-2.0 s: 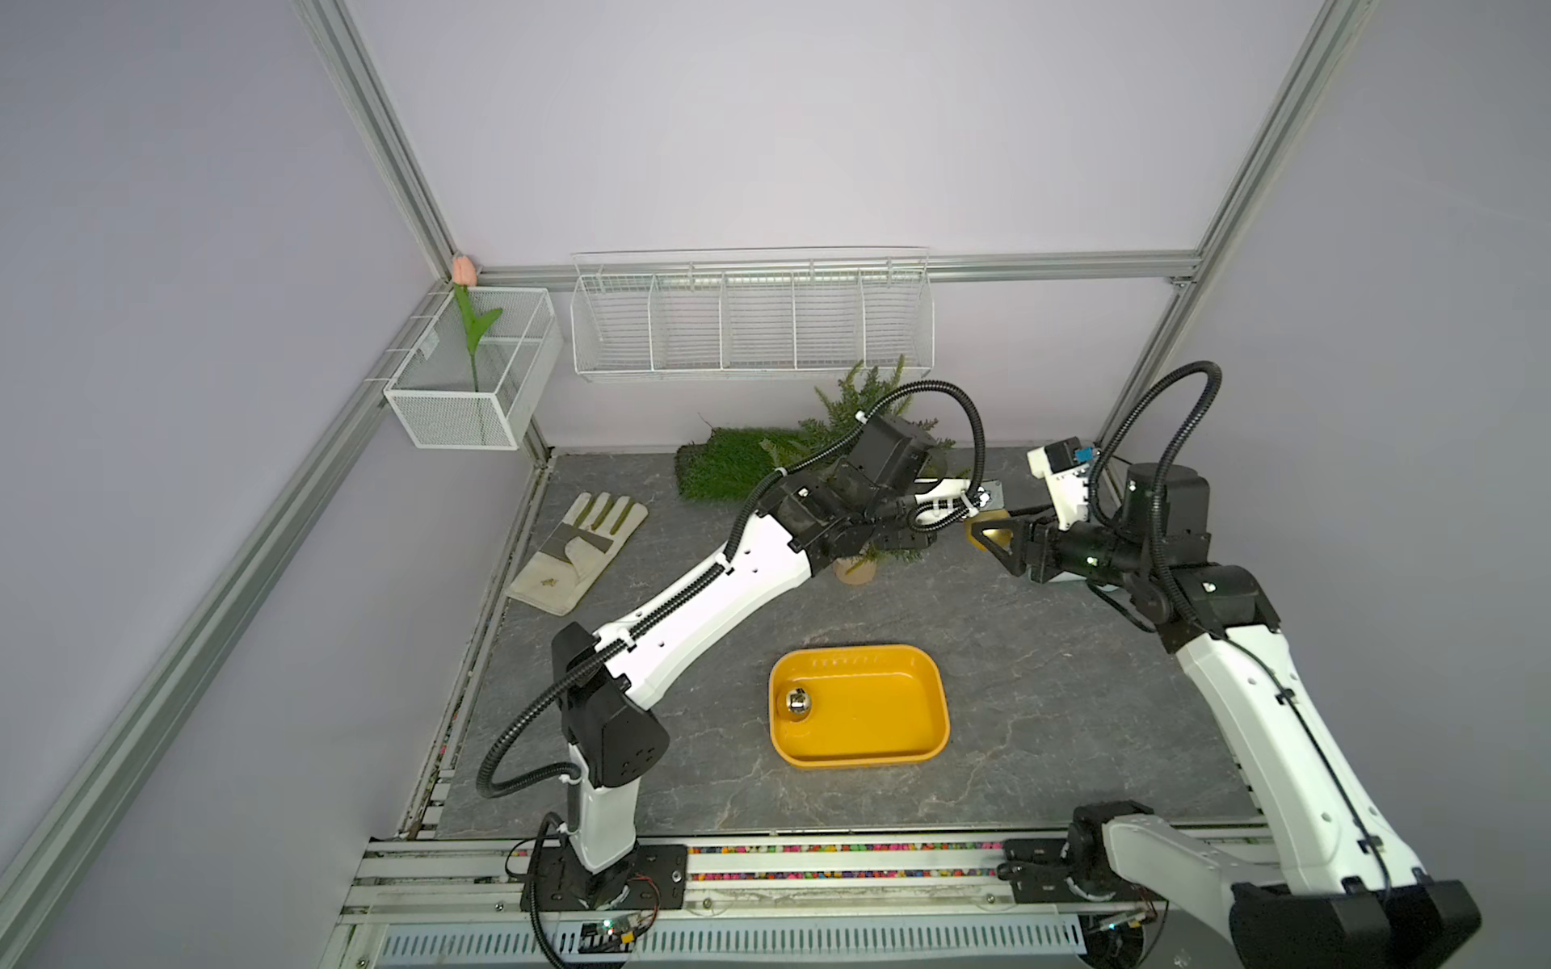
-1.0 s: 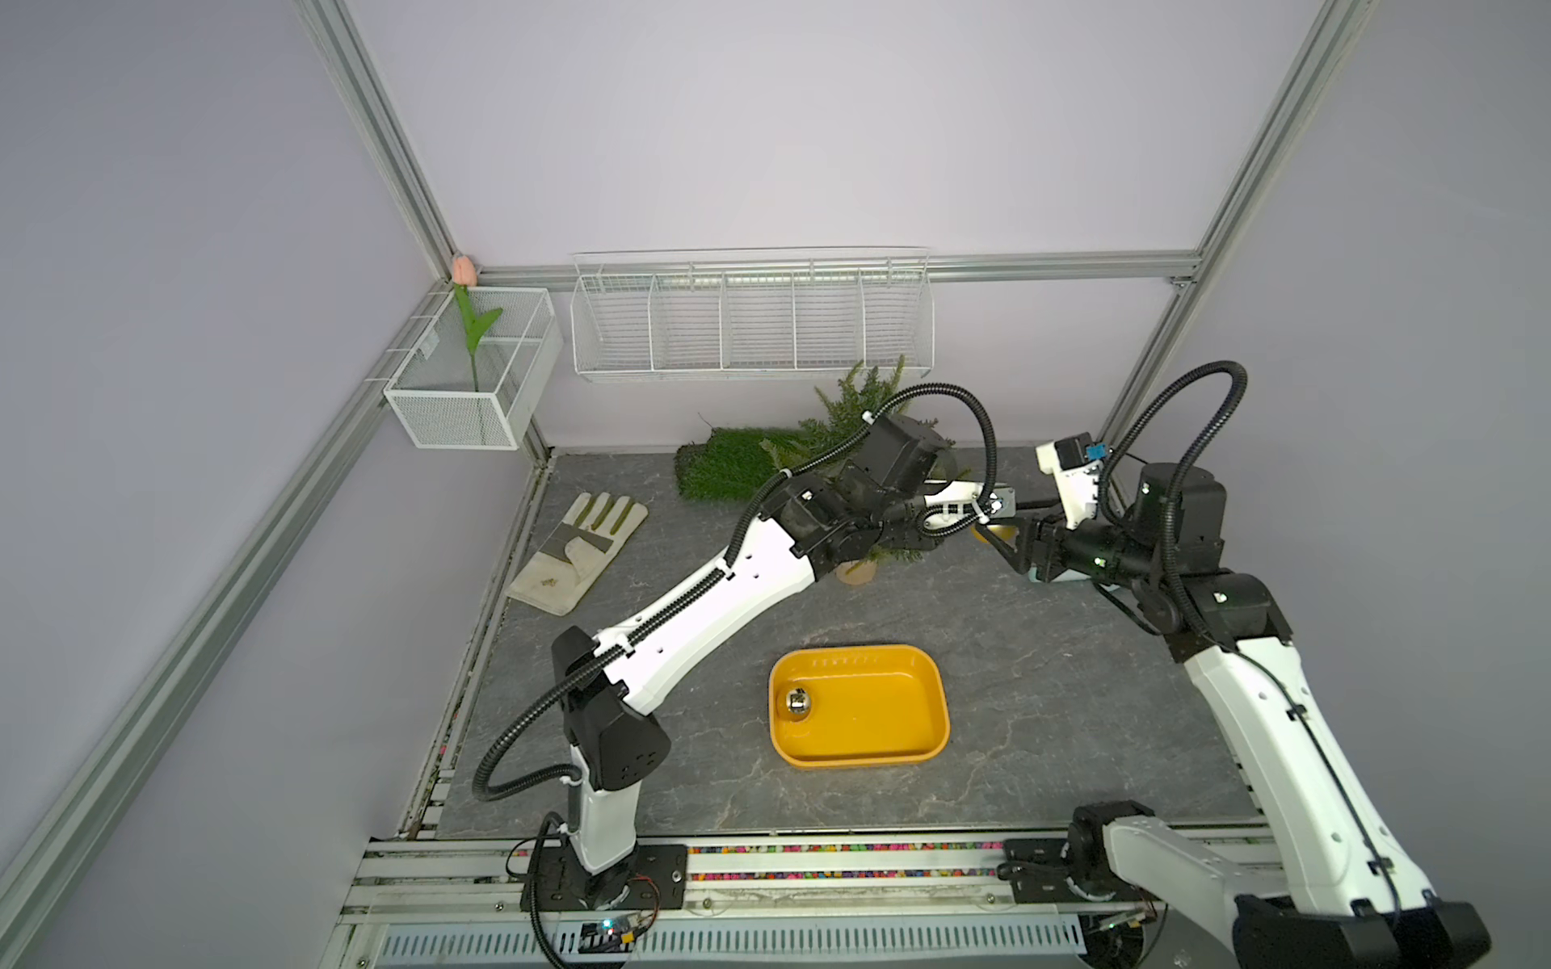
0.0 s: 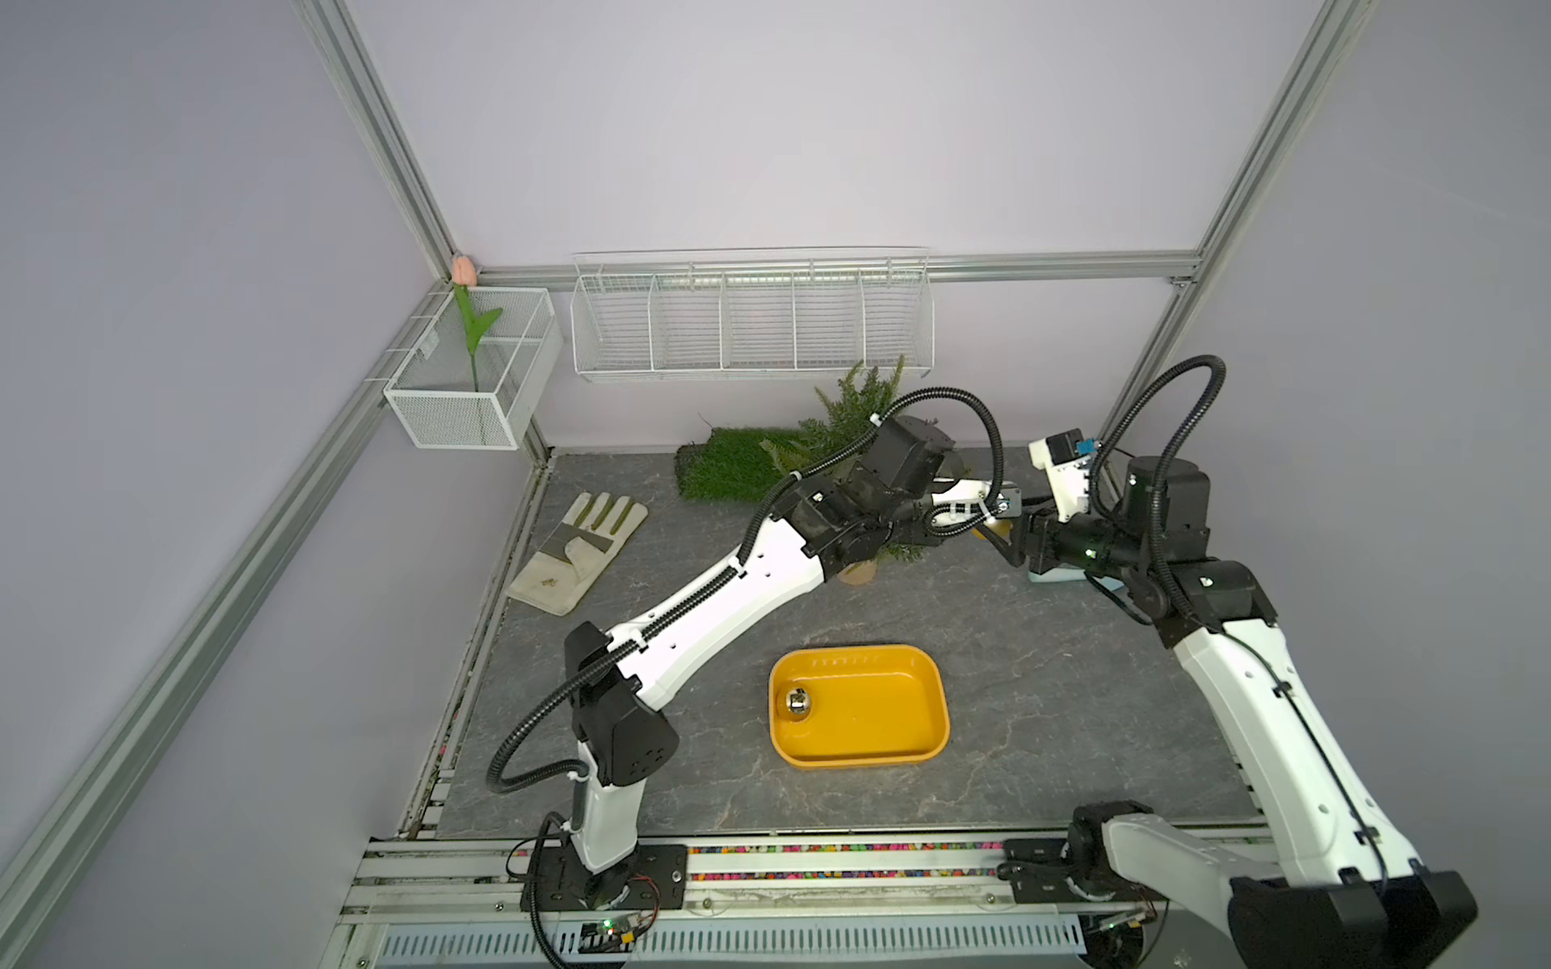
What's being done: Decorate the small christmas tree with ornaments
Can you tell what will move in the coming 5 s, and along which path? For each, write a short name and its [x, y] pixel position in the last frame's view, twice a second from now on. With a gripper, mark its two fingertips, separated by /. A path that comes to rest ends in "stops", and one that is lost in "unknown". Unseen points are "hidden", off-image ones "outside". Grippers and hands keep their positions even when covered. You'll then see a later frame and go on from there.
robot's left gripper: [945, 486]/[945, 488] [944, 480]/[944, 481] [943, 481]/[943, 483] [942, 484]/[942, 486] [936, 486]/[936, 487] [933, 485]/[933, 486] [928, 467]/[930, 494] [926, 454]/[931, 483] [925, 460]/[930, 489] [933, 465]/[937, 493] [940, 460]/[944, 487]

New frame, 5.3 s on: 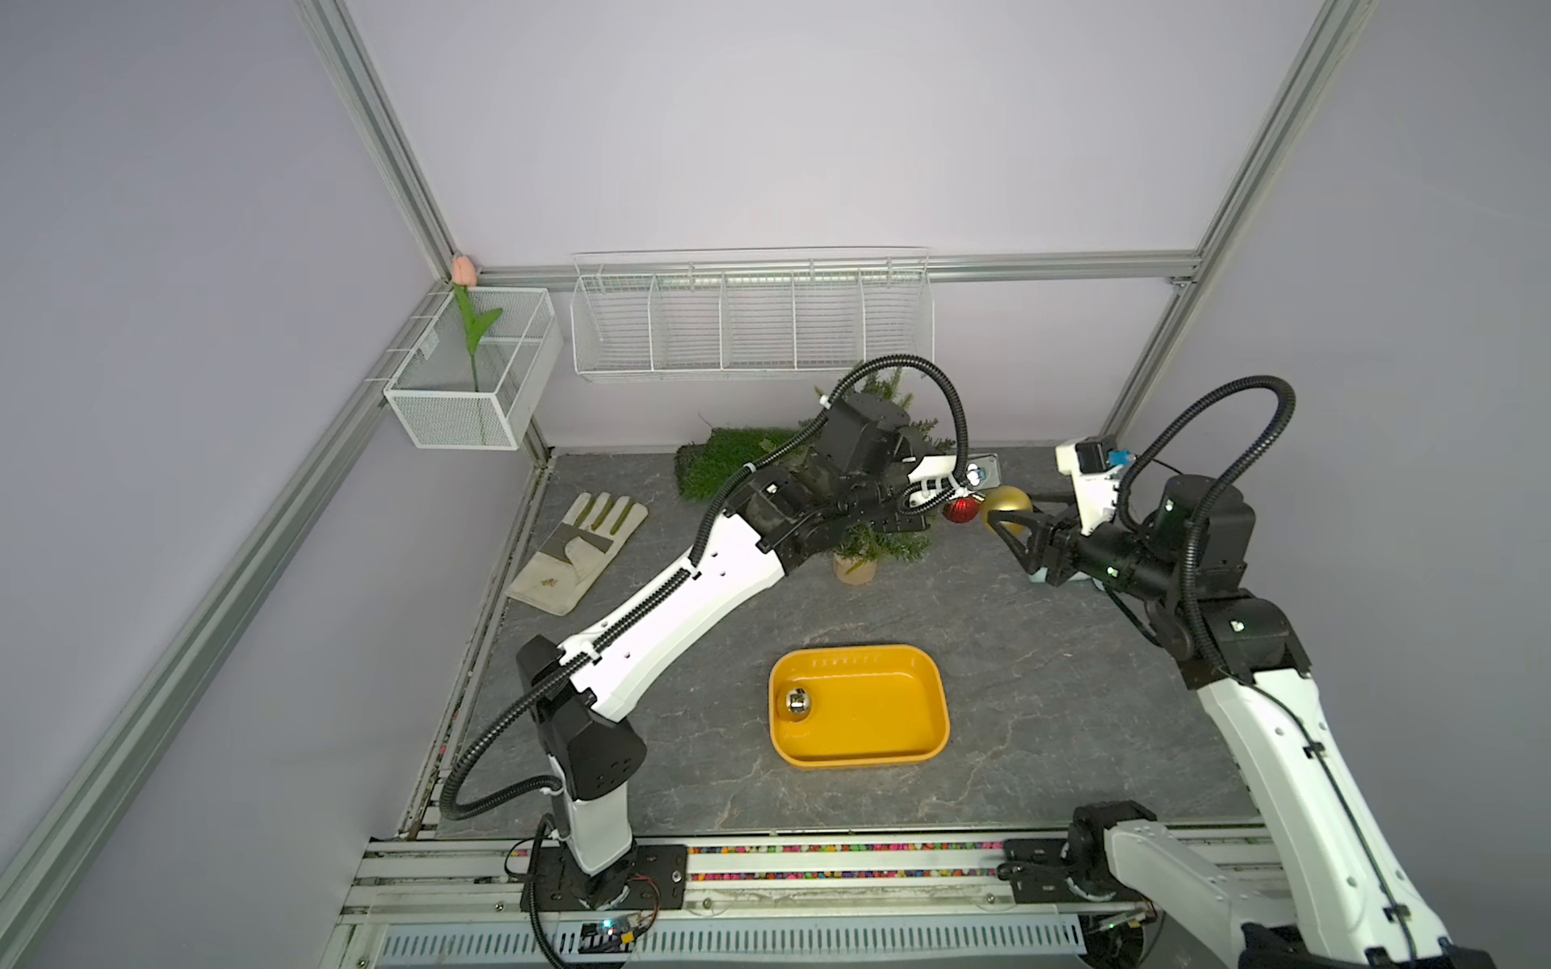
robot's left gripper: [940, 459]/[945, 488] [948, 472]/[952, 503] [959, 481]/[962, 512] [962, 489]/[963, 525] [965, 491]/[967, 504] [950, 486]/[950, 487] stops

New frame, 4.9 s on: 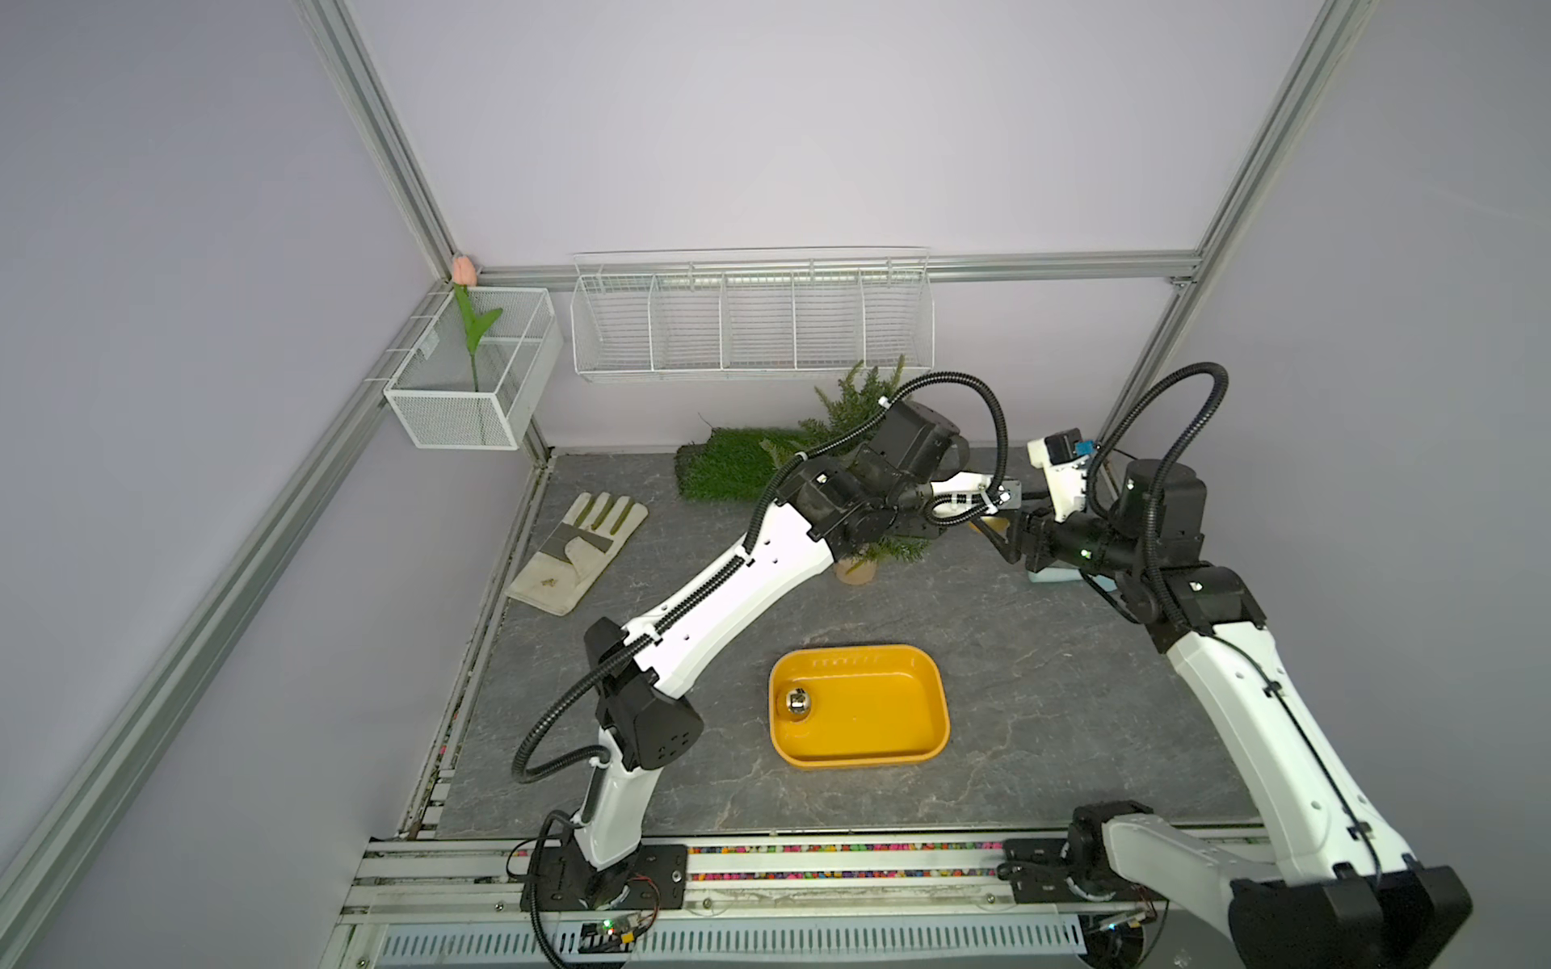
gold ball ornament: [991, 518] [989, 514] [987, 516] [983, 522] [971, 526] [937, 530] stops
robot's left gripper: [941, 485]/[941, 486] [937, 482]/[937, 483] [931, 483]/[931, 485] [934, 484]/[934, 489] [936, 469]/[936, 503] [929, 438]/[937, 488] [851, 489]/[883, 526] [786, 663]/[820, 683] [786, 684]/[819, 698] [789, 696]/[829, 711] [781, 709]/[822, 726]
robot's right gripper: [972, 513]/[997, 501] [967, 511]/[991, 499] [967, 513]/[991, 501] [965, 520]/[990, 510] [964, 527]/[989, 517] [965, 538]/[1006, 522] [974, 555]/[1015, 540] [970, 566]/[1009, 551] stops

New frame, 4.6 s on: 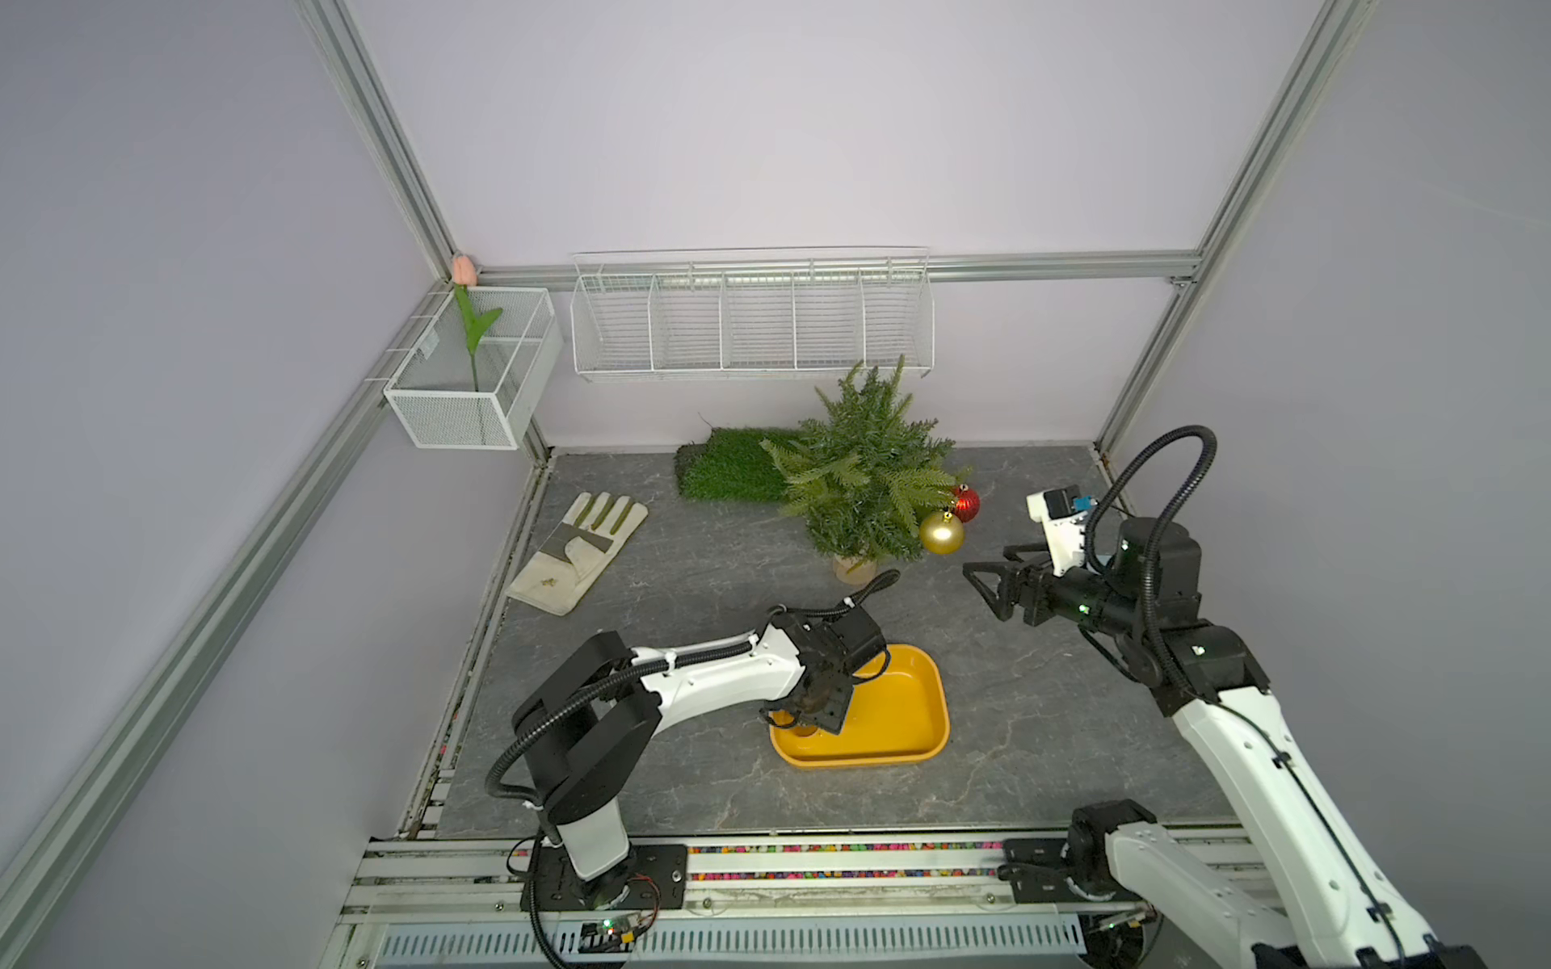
silver ball ornament: hidden hidden hidden hidden [853, 582] [852, 570] [846, 562] [826, 543] [825, 531] [832, 517] [838, 509]
robot's left gripper: [789, 700]/[829, 715] [780, 712]/[823, 729] [789, 697]/[822, 712] [828, 590]/[858, 618] [842, 566]/[862, 607] [837, 547]/[861, 588] [837, 548]/[860, 588] [806, 525]/[830, 560] [813, 518]/[833, 552] [815, 498]/[836, 533] [823, 489]/[844, 526]
robot's right gripper: [964, 568]/[1004, 551] [964, 569]/[1004, 552] [965, 569]/[1005, 552] [970, 563]/[1005, 541] [929, 571]/[935, 541] [894, 575]/[897, 555] [892, 557]/[893, 553] [883, 523]/[883, 522] [867, 501]/[868, 500] stops

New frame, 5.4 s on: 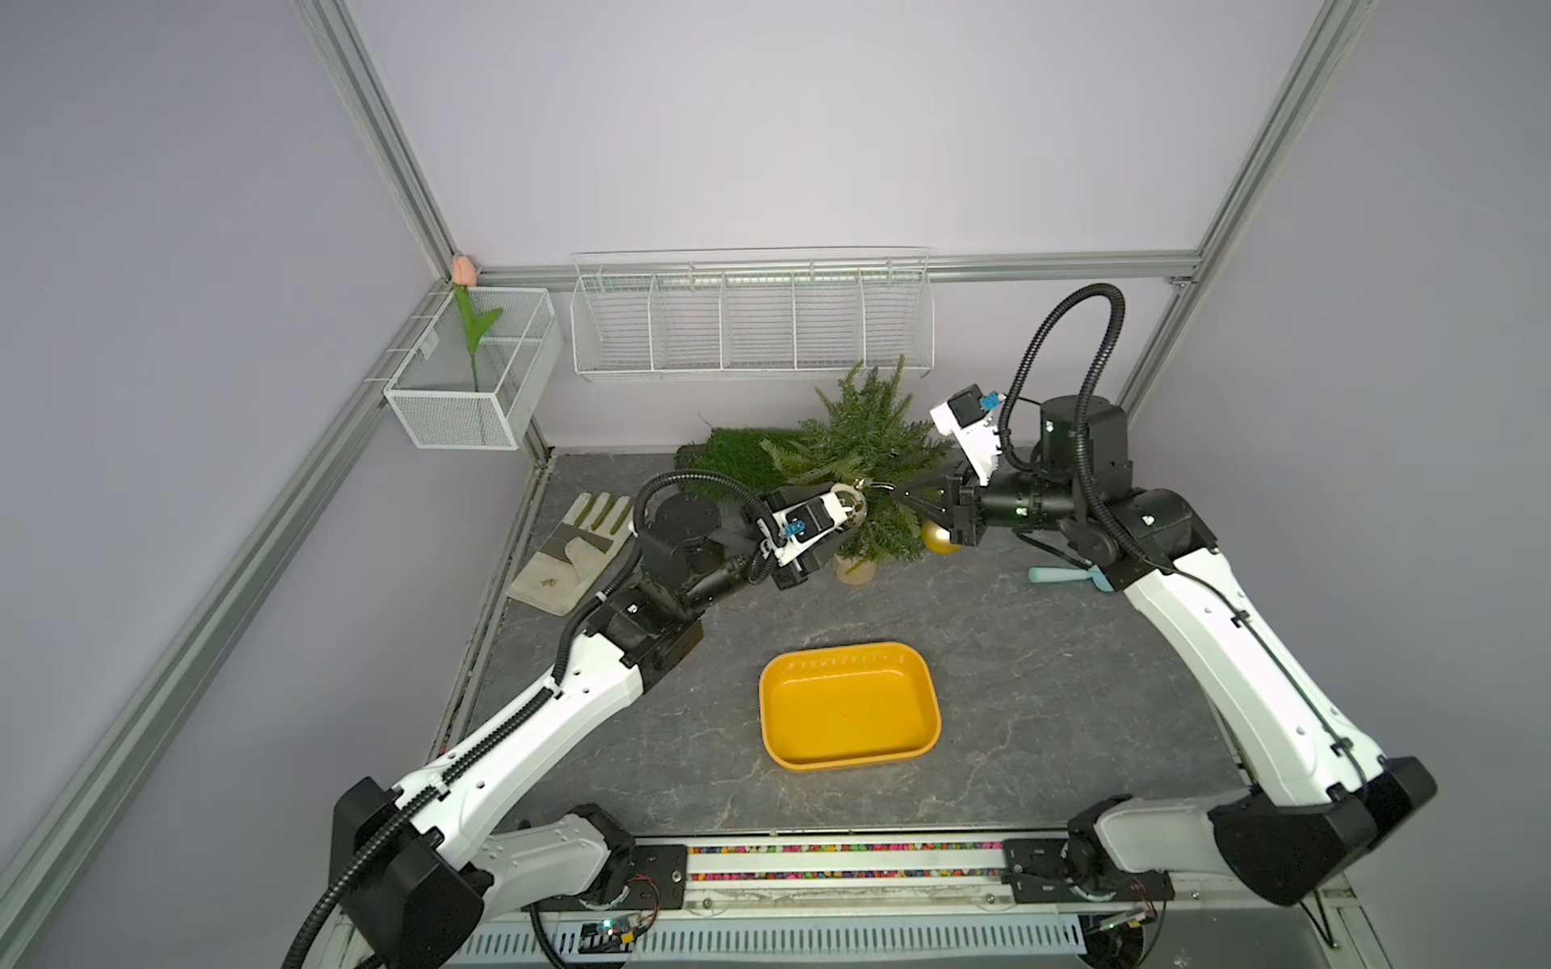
robot's right gripper: [896, 493]/[897, 492] [887, 491]/[888, 490] [879, 473]/[880, 472] stops

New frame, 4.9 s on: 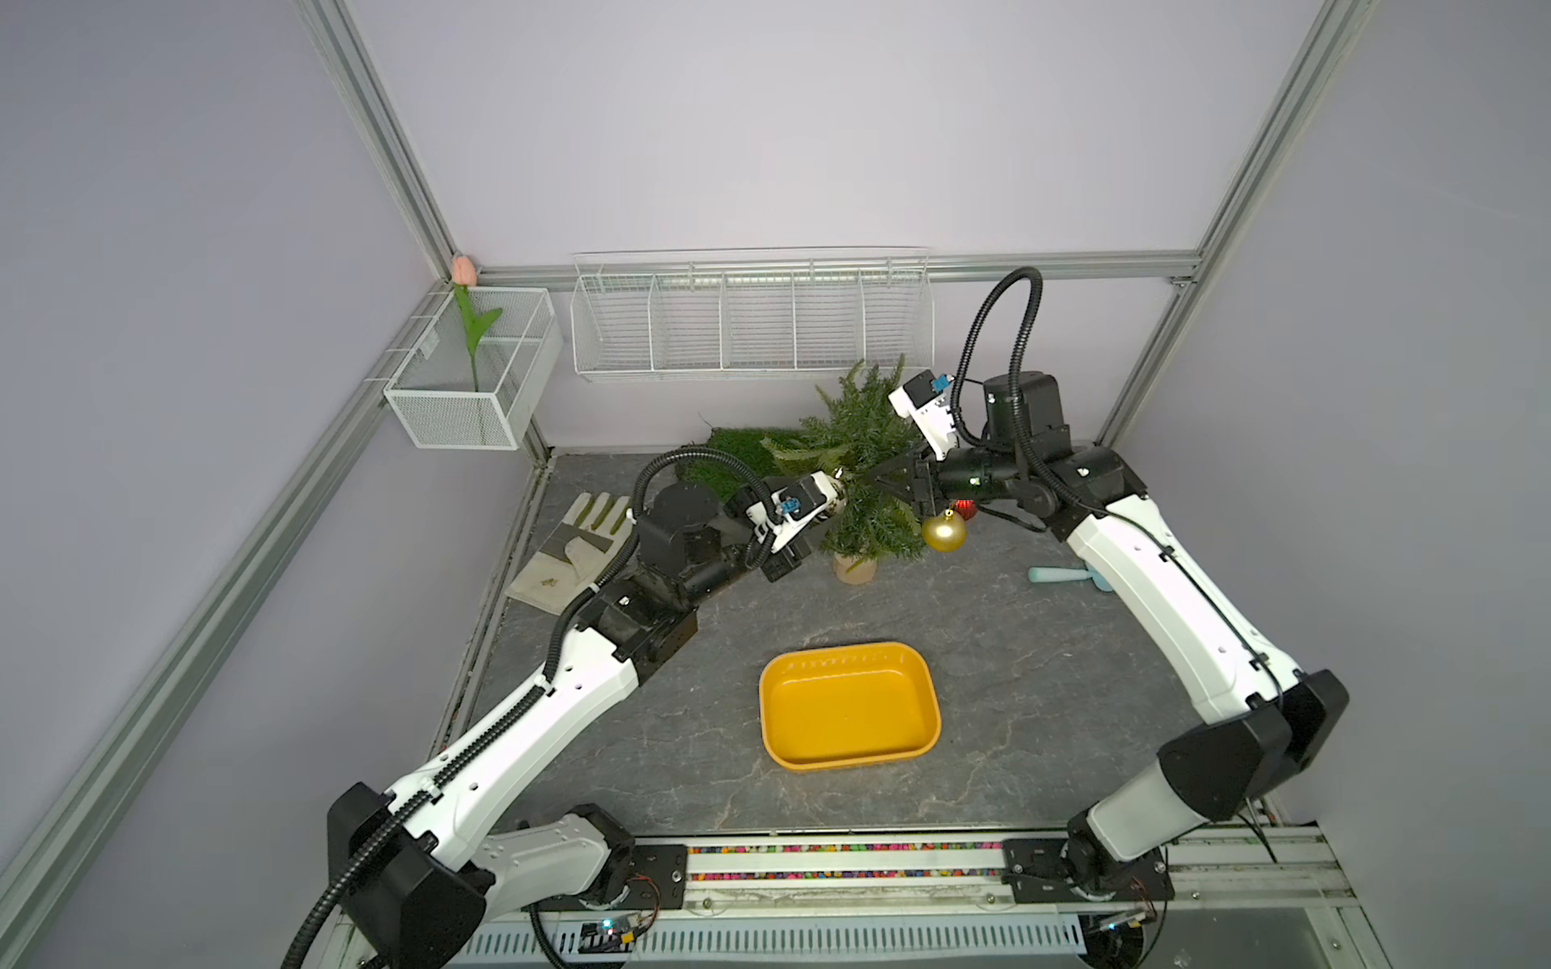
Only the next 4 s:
silver ball ornament: [824, 494] [814, 504] [807, 501] [805, 518] [807, 528] [808, 525] [814, 516] stops
robot's left gripper: [810, 480]/[832, 512] [799, 489]/[822, 521] [792, 487]/[816, 518] [791, 505]/[816, 533] [795, 514]/[822, 545] [785, 502]/[835, 558] [709, 506]/[776, 542] [599, 581]/[664, 581] [591, 593]/[651, 586]
robot's right gripper: [869, 477]/[870, 476] [864, 475]/[865, 474] [855, 481]/[864, 470] [870, 479]/[883, 463] [873, 484]/[888, 467] [894, 483]/[910, 466] [990, 491]/[1043, 486] [1035, 599]/[1090, 610] [1021, 582]/[1074, 588]

